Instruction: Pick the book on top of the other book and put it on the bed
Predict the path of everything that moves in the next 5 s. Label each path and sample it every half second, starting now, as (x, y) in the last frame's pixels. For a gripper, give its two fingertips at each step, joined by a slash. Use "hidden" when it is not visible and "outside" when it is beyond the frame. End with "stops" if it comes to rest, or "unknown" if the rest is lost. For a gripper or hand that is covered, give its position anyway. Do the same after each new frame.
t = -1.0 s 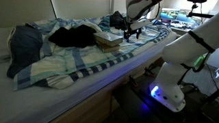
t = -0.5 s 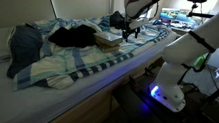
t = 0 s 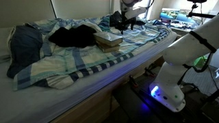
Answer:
thick hardcover book: (108, 38) (108, 38) (108, 38) (108, 38) (108, 38) (109, 38) (109, 38) (110, 38) (114, 38) (116, 38) (117, 38)
gripper: (131, 30)/(122, 34) (123, 25)/(114, 30) (121, 26)/(113, 30) (112, 29)/(103, 33) (104, 34)/(98, 37) (98, 38)/(97, 38) (97, 39)/(97, 39) (100, 38)/(100, 38) (105, 37)/(105, 37) (108, 39)/(107, 39) (109, 39)/(109, 39)

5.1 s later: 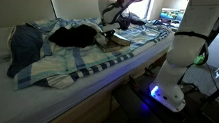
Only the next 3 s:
thick hardcover book: (118, 38) (122, 38) (124, 39) stops
gripper: (110, 39)/(110, 39) (114, 40)/(114, 40) (116, 41)/(116, 41) (115, 39)/(115, 39) (115, 40)/(115, 40) (115, 39)/(115, 39) (115, 38)/(115, 38)

